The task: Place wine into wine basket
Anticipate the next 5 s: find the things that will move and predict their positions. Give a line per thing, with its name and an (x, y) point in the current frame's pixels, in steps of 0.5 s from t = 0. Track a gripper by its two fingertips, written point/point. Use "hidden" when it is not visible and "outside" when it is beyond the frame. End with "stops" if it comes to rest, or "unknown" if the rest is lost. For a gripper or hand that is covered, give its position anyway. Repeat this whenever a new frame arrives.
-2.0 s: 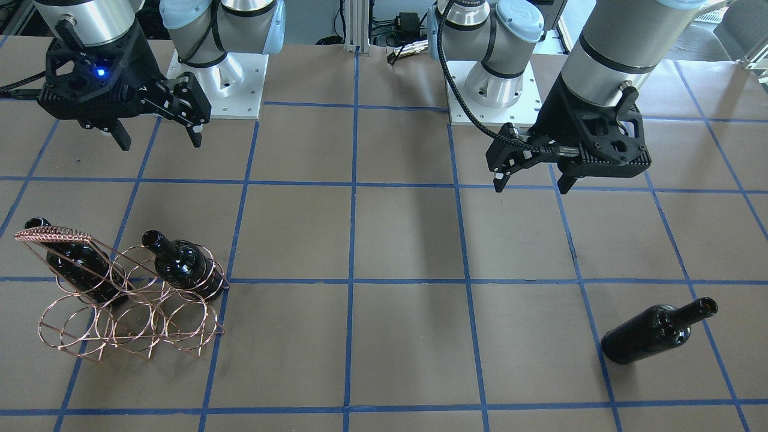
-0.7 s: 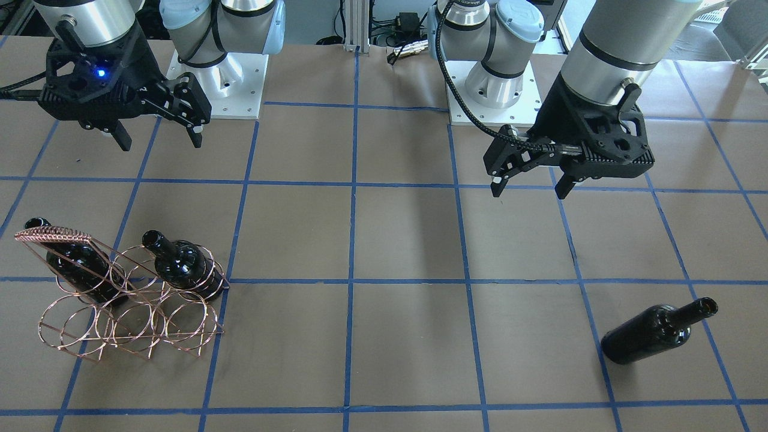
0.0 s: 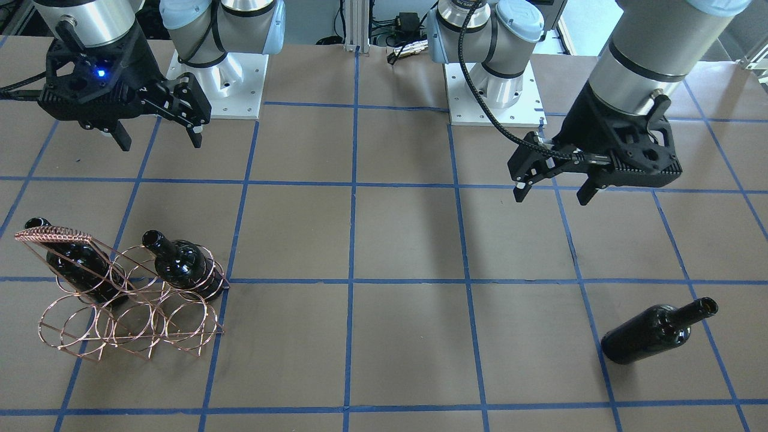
dark wine bottle: (654, 332) (654, 332) (654, 332) (654, 332) (654, 332) (654, 332) (654, 332) (654, 332) (644, 328) (588, 302) (468, 247)
robot's left gripper: (578, 201)/(520, 198) (660, 235)/(602, 229) (720, 277)/(660, 267) (740, 317)/(679, 305) (733, 333)/(677, 321) (722, 330)/(674, 320) (705, 325)/(672, 317) (699, 322)/(677, 317) (690, 313)/(670, 309) (582, 270)/(562, 266) (458, 213)/(439, 208)

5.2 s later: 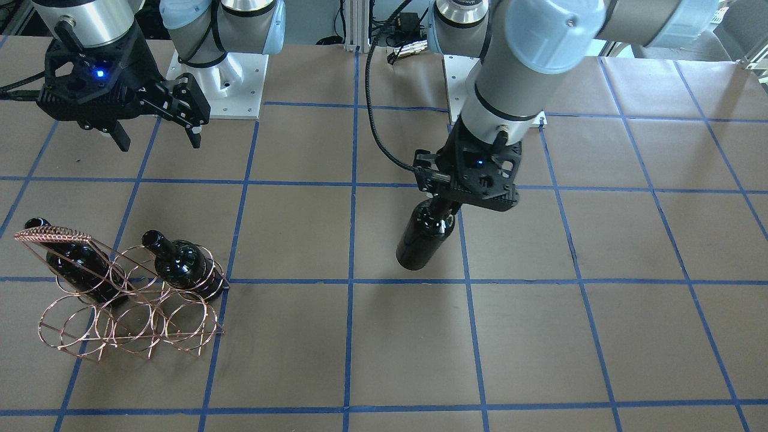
dark wine bottle: (428, 229) (408, 221) (387, 214) (372, 207) stops
robot's left gripper: (432, 203)/(413, 198) (400, 195)/(382, 191) (391, 191)/(374, 186) (382, 185)/(366, 180) (386, 185)/(369, 180) (388, 188)/(366, 181) (410, 180)/(357, 166) (508, 190)/(447, 184) (609, 201)/(552, 202) (641, 195)/(586, 200) (658, 185)/(603, 188)
robot's right gripper: (195, 145)/(129, 147) (195, 145)/(129, 147) (195, 145)/(129, 147) (195, 145)/(129, 147) (195, 145)/(129, 147) (195, 145)/(129, 147) (195, 146)/(129, 148) (192, 148)/(125, 149) (214, 169)/(149, 171) (353, 192)/(296, 192) (404, 188)/(352, 186)

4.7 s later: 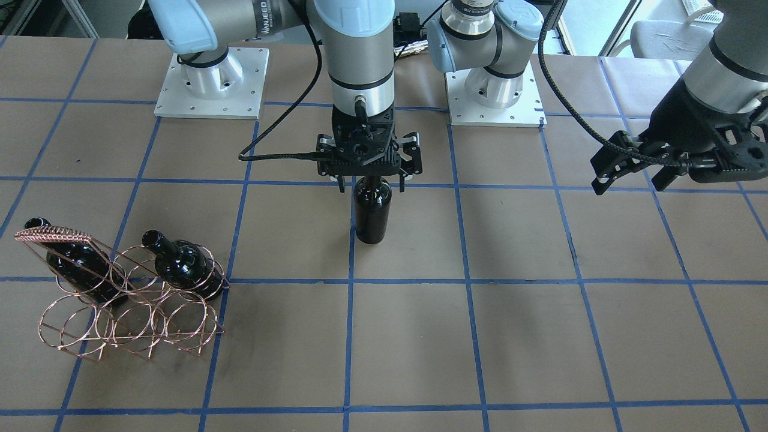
dark wine bottle: (372, 206) (372, 206) (372, 206) (374, 206) (375, 206) (339, 195) (293, 181) (222, 171) (114, 176) (106, 205) (108, 224)
robot's left gripper: (652, 188)/(597, 192) (667, 185)/(612, 188) (667, 185)/(612, 188) (664, 185)/(610, 188) (663, 186)/(609, 188) (659, 184)/(605, 186) (656, 176)/(601, 178) (607, 166)/(549, 166) (586, 159)/(527, 157) stops
robot's right gripper: (394, 191)/(340, 191) (397, 183)/(347, 179) (391, 180)/(345, 176) (387, 180)/(357, 178) (384, 181)/(367, 180) (383, 177)/(366, 177) (302, 143)/(282, 140) (157, 125)/(134, 122) (93, 129)/(69, 127) (82, 168)/(58, 167) (79, 195)/(55, 194)

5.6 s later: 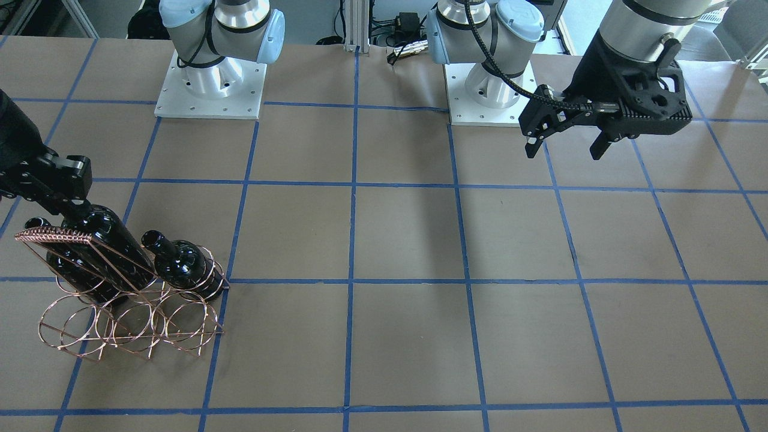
dark wine bottle: (110, 245) (115, 250) (119, 254) (122, 257) (126, 260) stops
robot's right gripper: (80, 212)/(57, 211) (84, 218)/(60, 217) (89, 227)/(66, 226) (95, 234)/(72, 233) (101, 238)/(79, 237) (106, 242)/(85, 242) (112, 249)/(78, 248) (116, 220)/(50, 219) (190, 141)/(121, 138) (241, 130)/(174, 128) (221, 140)/(156, 137)

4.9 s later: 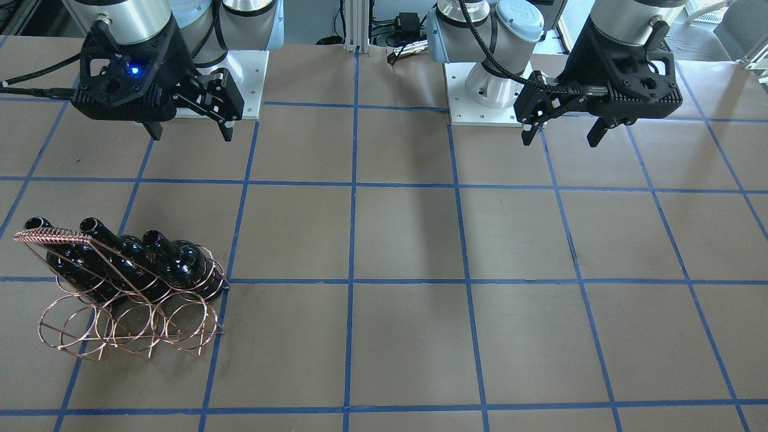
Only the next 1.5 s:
robot's right gripper: (228, 137)/(162, 135) (207, 145)/(143, 140) stops

